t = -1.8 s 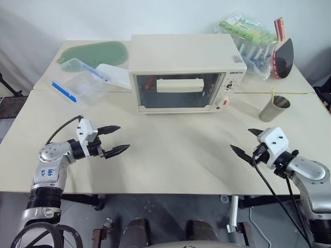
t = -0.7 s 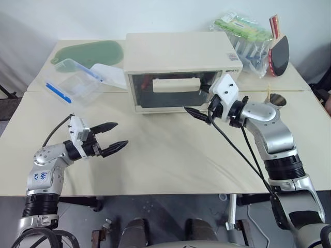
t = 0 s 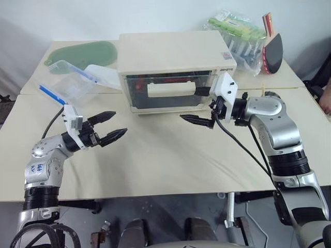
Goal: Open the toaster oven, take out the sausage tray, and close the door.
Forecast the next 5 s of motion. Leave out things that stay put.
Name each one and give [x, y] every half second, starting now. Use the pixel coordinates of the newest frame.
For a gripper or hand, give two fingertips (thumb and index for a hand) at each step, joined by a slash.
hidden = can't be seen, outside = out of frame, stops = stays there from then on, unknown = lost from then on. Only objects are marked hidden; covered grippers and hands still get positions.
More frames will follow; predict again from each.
glass oven door with white handle: [169, 93] [170, 98] [171, 106] [172, 114] [174, 122] [174, 130] [171, 130] [168, 131] stops
left gripper: [116, 112]/[128, 129] [110, 101]/[113, 107] [122, 106]/[124, 111] [134, 111]/[136, 114] [144, 118]/[145, 120] [145, 129]/[146, 131] [144, 123]/[145, 126] [121, 113]/[122, 115] [115, 110]/[117, 112] [107, 109]/[117, 116] [104, 109]/[119, 119]
right gripper: [190, 91]/[179, 116] [192, 101]/[180, 126] [201, 115]/[191, 139] [209, 129]/[202, 152] [222, 143]/[217, 167] [222, 105]/[212, 130] [182, 90]/[175, 106] [169, 88]/[165, 101] [169, 88]/[167, 101] [164, 91]/[162, 103] [166, 89]/[164, 102]
human hand: [321, 107]/[327, 114] [321, 107]/[326, 113] [322, 108]/[327, 114] [324, 108]/[328, 114] [325, 109]/[329, 115] outside [323, 107]/[328, 114] [315, 104]/[321, 111] stops

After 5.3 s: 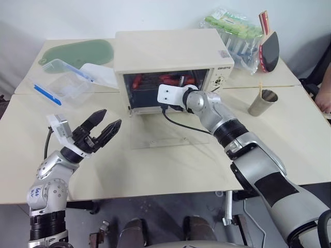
glass oven door with white handle: [169, 131] [168, 131] [167, 131] [166, 131] [165, 131] [164, 131] [163, 131] [161, 132] [161, 132] [162, 132] [165, 131]
metal baking tray: [163, 81] [162, 81] [161, 81] [160, 82] [159, 82] [158, 82] [156, 83] [155, 89] [156, 97] [159, 104] [163, 110]
red sausage: [137, 81] [136, 80] [134, 81] [134, 81] [133, 81] [132, 82] [130, 84] [130, 91] [130, 99] [132, 107] [134, 116]
red sausage: [175, 78] [174, 78] [172, 78] [172, 78] [171, 77] [171, 76] [169, 77] [170, 87] [172, 94] [174, 101] [178, 107]
red sausage: [179, 82] [177, 82] [176, 82] [176, 82] [175, 81] [174, 81] [173, 84] [173, 94] [175, 101] [177, 108] [181, 115]
right gripper: [173, 85]/[170, 99] [170, 88]/[168, 100] [169, 87]/[167, 98] [168, 87]/[166, 96] [167, 86]/[166, 93] [167, 86]/[166, 91] [167, 89]/[166, 93] [167, 97]/[166, 101] [169, 104]/[168, 107] [171, 112]/[171, 115] [175, 119]/[175, 122]
human hand: [318, 105]/[323, 112] [315, 104]/[321, 111] [314, 103]/[319, 110] [312, 103]/[317, 109] [312, 102]/[317, 109] [311, 101]/[316, 108] [309, 100]/[315, 107] [308, 99]/[313, 106] [308, 99]/[313, 106] [309, 100]/[314, 106] [312, 102]/[318, 109]

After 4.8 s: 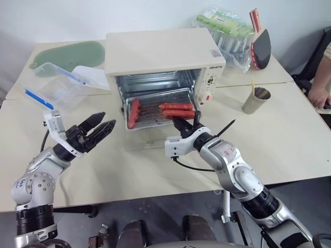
glass oven door with white handle: [162, 132] [168, 131] [170, 130] [170, 130] [170, 130] [170, 130] [171, 130] [172, 130] stops
metal baking tray: [161, 109] [165, 113] [162, 113] [159, 117] [160, 123] [160, 128] [160, 133] [157, 134] [151, 134] [134, 138] [114, 145]
red sausage: [134, 114] [135, 120] [132, 121] [134, 128] [136, 131] [139, 137] [143, 142] [143, 145] [136, 146] [122, 150] [107, 160]
red sausage: [176, 106] [180, 109] [180, 111] [177, 114] [178, 123] [178, 129] [178, 134] [176, 135] [168, 131] [153, 133] [136, 135]
red sausage: [179, 113] [185, 117] [186, 118] [184, 121] [183, 131] [182, 136] [182, 141] [182, 141] [174, 136] [159, 137] [143, 139]
left gripper: [105, 113]/[116, 120] [107, 120]/[115, 122] [123, 119]/[124, 122] [133, 119]/[131, 123] [135, 123]/[133, 127] [136, 129]/[135, 132] [138, 135]/[136, 137] [137, 138]/[135, 141] [129, 139]/[127, 143] [114, 146]/[113, 149] [97, 157]/[97, 160]
right gripper: [173, 117]/[173, 120] [177, 121]/[177, 125] [176, 123]/[177, 127] [173, 126]/[174, 129] [173, 135]/[174, 139] [171, 136]/[173, 148] [170, 138]/[172, 158] [174, 135]/[176, 163] [197, 135]/[198, 161] [216, 131]/[214, 156] [220, 138]/[219, 146]
human hand: [309, 100]/[314, 107] [317, 105]/[322, 112] [321, 107]/[326, 114] [321, 107]/[326, 114] [320, 106]/[325, 113] [321, 107]/[326, 114] [321, 108]/[326, 115] [322, 109]/[327, 116] [325, 111]/[329, 117] stops

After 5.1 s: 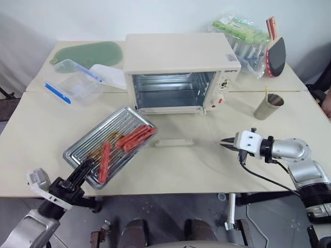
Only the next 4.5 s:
glass oven door with white handle: [173, 130] [175, 129] [174, 111] [174, 91] [176, 91] [185, 91] [192, 92] [187, 92] [181, 91] [175, 90]
metal baking tray: [110, 146] [94, 152] [74, 153] [92, 156] [139, 138] [172, 145] [184, 148] [181, 149] [179, 149] [177, 149]
red sausage: [104, 162] [92, 168] [73, 171] [92, 172] [127, 152] [152, 151] [167, 154] [166, 154] [164, 153] [161, 153]
red sausage: [132, 136] [115, 139] [101, 142] [113, 143] [156, 134] [187, 148] [198, 153] [196, 155] [194, 157] [192, 159]
red sausage: [140, 139] [124, 141] [109, 143] [124, 146] [162, 137] [192, 154] [201, 161] [199, 163] [196, 164] [194, 165]
left gripper: [94, 159]/[94, 163] [81, 168]/[81, 172] [59, 169]/[60, 173] [78, 171]/[78, 174] [119, 148]/[118, 151] [148, 146]/[146, 149] [160, 144]/[158, 146] [147, 137]/[148, 144] [128, 130]/[133, 143] [110, 124]/[117, 142]
right gripper: [220, 140]/[220, 144] [206, 140]/[206, 142] [205, 116]/[205, 118] [206, 91]/[206, 94] [214, 124]/[214, 126] [220, 128]/[220, 130] [224, 128]/[224, 130] [223, 128]/[222, 136] [221, 128]/[220, 142] [220, 128]/[218, 148]

